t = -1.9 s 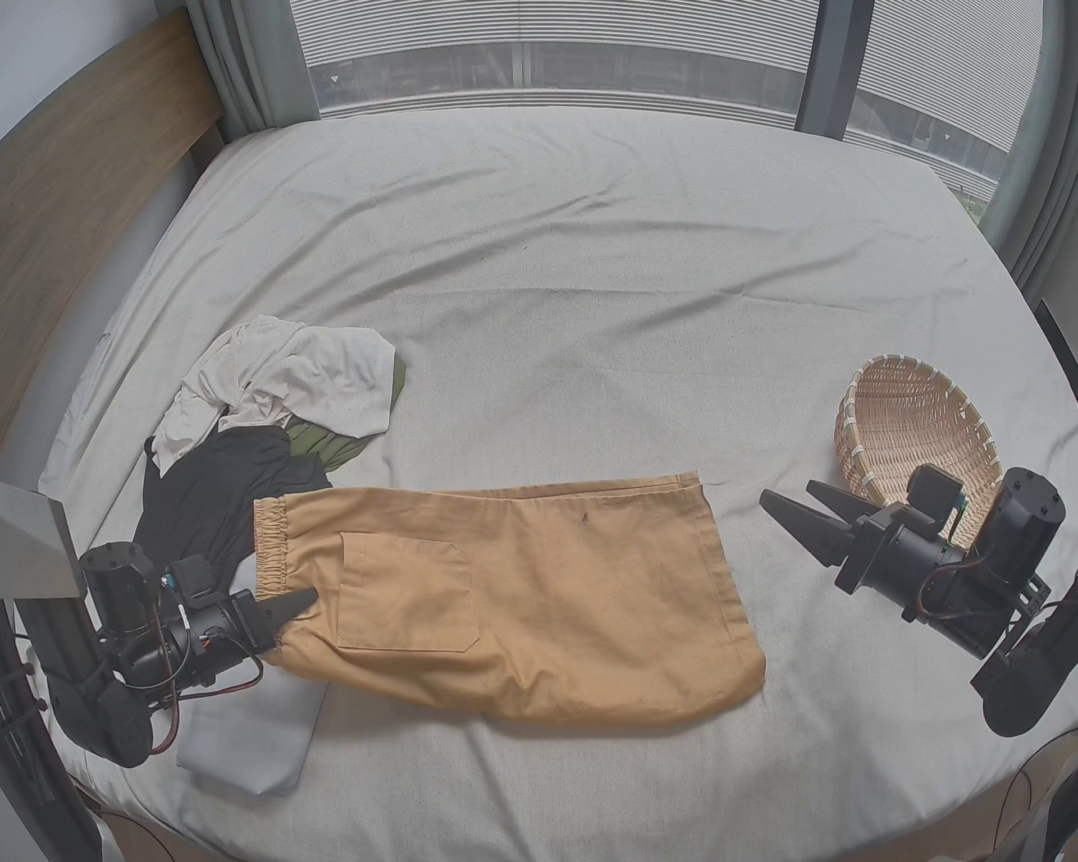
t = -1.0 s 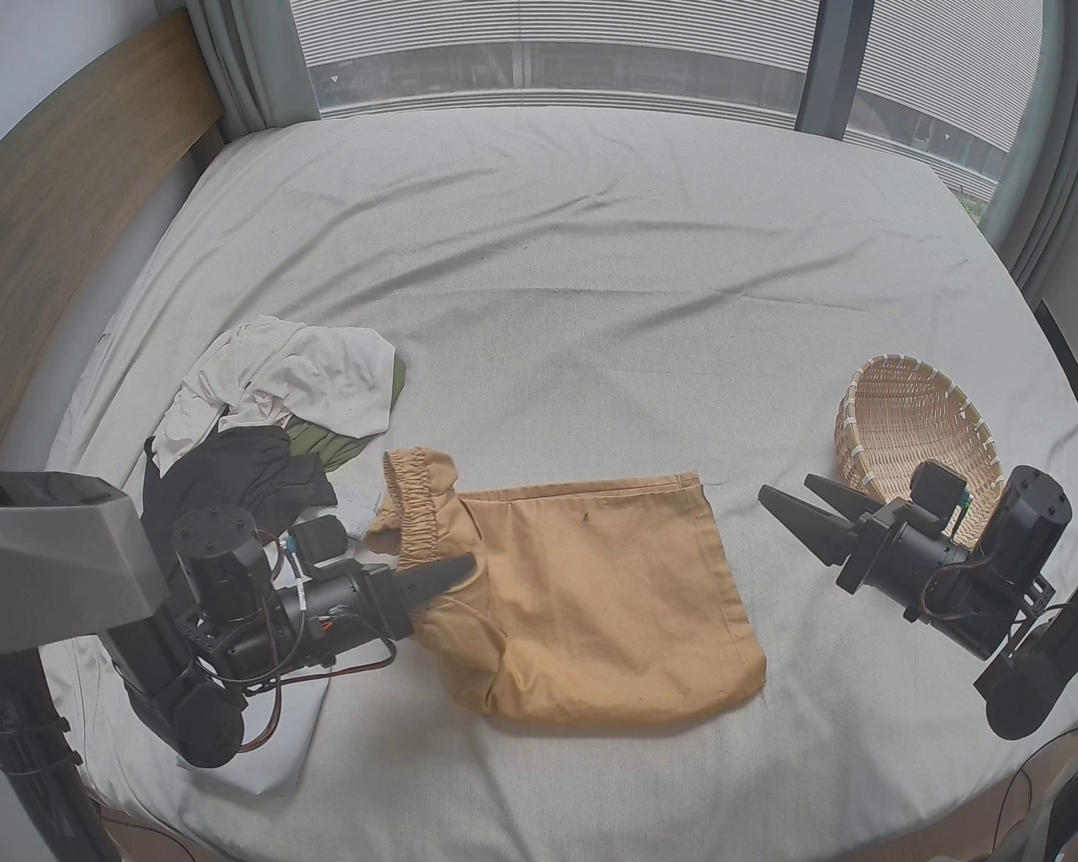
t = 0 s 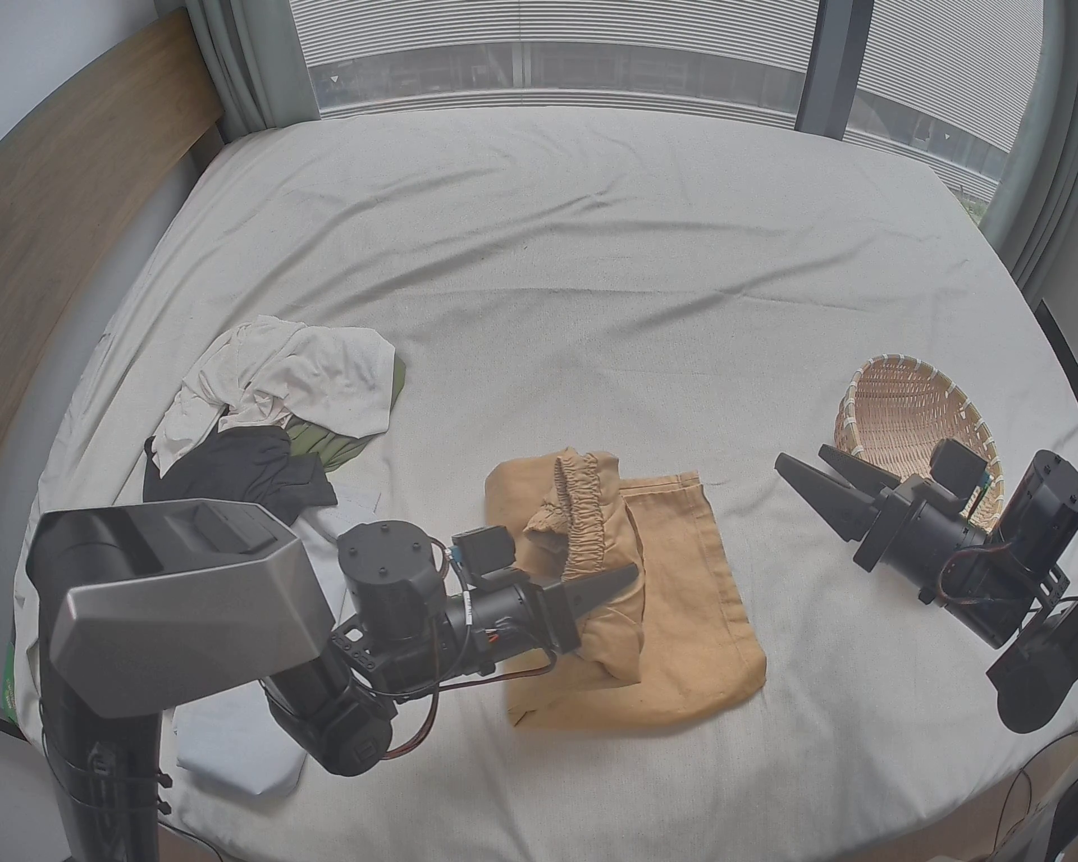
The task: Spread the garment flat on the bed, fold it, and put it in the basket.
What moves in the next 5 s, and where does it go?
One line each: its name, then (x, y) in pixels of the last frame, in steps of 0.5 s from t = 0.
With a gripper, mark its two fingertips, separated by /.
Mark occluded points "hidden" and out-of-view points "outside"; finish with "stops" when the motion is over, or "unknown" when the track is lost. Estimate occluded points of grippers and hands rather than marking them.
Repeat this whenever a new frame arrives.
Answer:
robot's left gripper: (629, 569)/(638, 571) (667, 583)/(676, 584) (680, 590)/(689, 591) (650, 578)/(712, 583) (593, 568)/(657, 574) (432, 534)/(479, 538) (365, 520)/(412, 538) (358, 551)/(408, 579) stops
robot's right gripper: (785, 453)/(827, 444) (787, 450)/(828, 441) (787, 447)/(829, 438) (788, 448)/(829, 439) (786, 456)/(828, 447) (777, 505)/(822, 491) (763, 593)/(815, 569) (747, 662)/(801, 638) (734, 682)/(788, 660) (725, 675)/(779, 660) (712, 672)/(765, 659)

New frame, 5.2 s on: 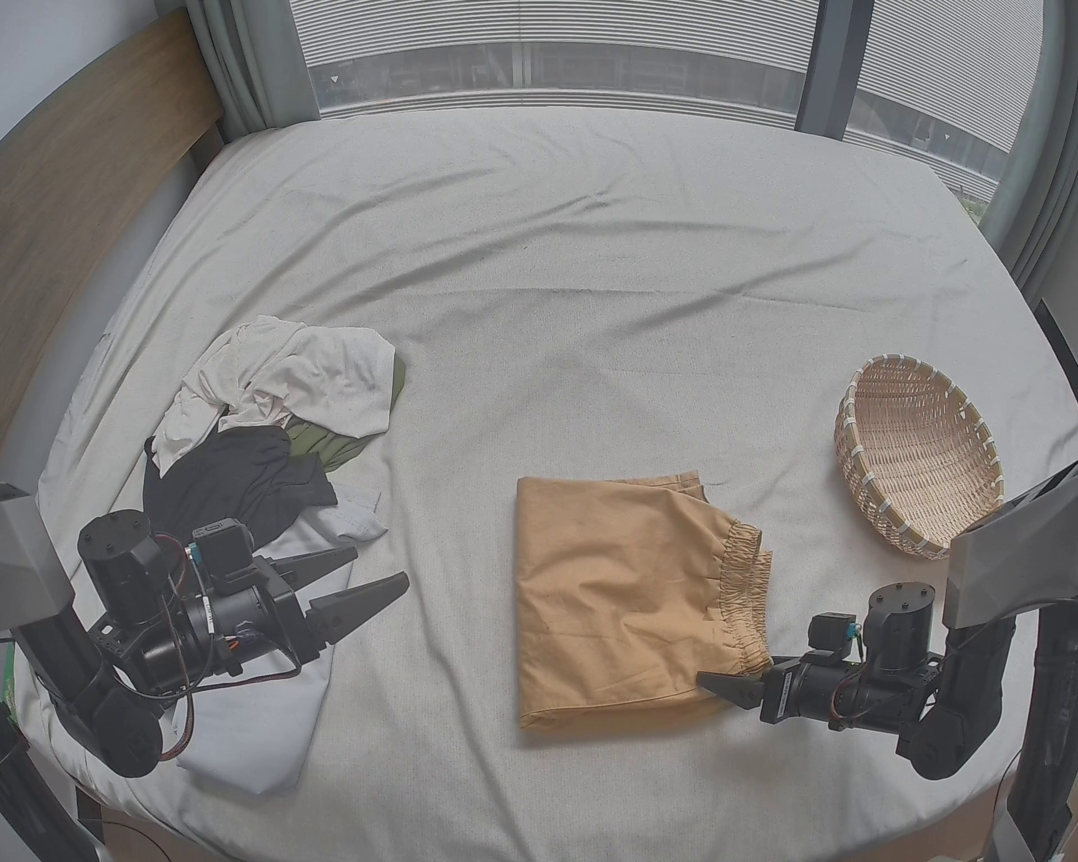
tan shorts: (637, 603) (634, 599) (632, 596) (630, 593) (644, 562) (659, 532) (704, 487) (791, 426) (857, 391) (898, 387) (898, 406)
robot's right gripper: (699, 672)/(753, 658) (691, 662)/(730, 652) (704, 656)/(714, 654) (691, 628)/(701, 623) (691, 571)/(700, 564) (707, 526)/(716, 519) (783, 442)/(791, 438) (857, 387)/(866, 385) (914, 365)/(924, 364) (952, 370)/(961, 369) (963, 396)/(973, 395)

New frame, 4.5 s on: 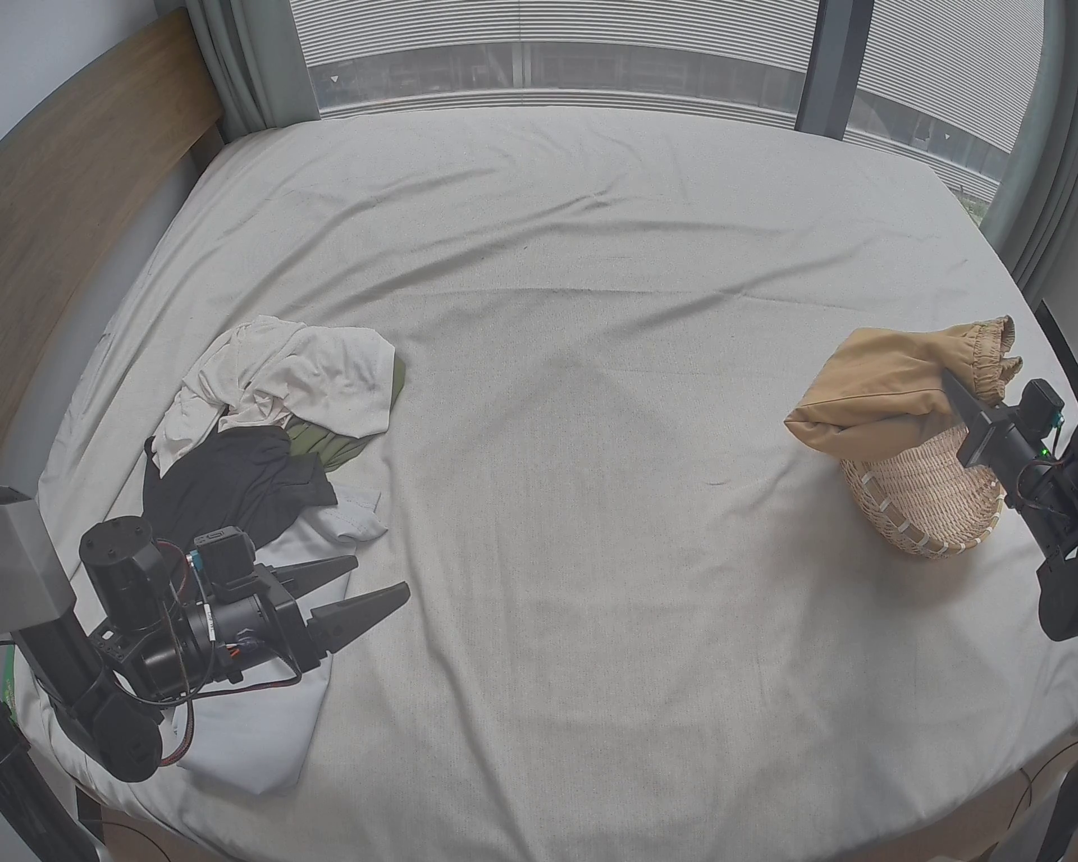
tan shorts: (898, 387) (898, 406) (899, 425) (895, 434) stops
robot's left gripper: (354, 559)/(403, 590) (354, 559)/(403, 590) (355, 559)/(404, 590) (355, 560)/(405, 591) (341, 569)/(393, 614) (261, 554)/(310, 617) (185, 659)/(217, 751) (140, 743)/(168, 855) (114, 756)/outside (104, 740)/(158, 814) (57, 716)/(124, 765)
robot's right gripper: (952, 370)/(961, 369) (963, 396)/(973, 395) (947, 396)/(999, 394) (915, 408)/(968, 396) (843, 463)/(898, 425) (871, 529)/(922, 474) (923, 549)/(965, 488) (1000, 593)/(1035, 529) (1023, 668)/(1062, 597) (1009, 726)/(1061, 677) (1022, 713)/(1076, 680)

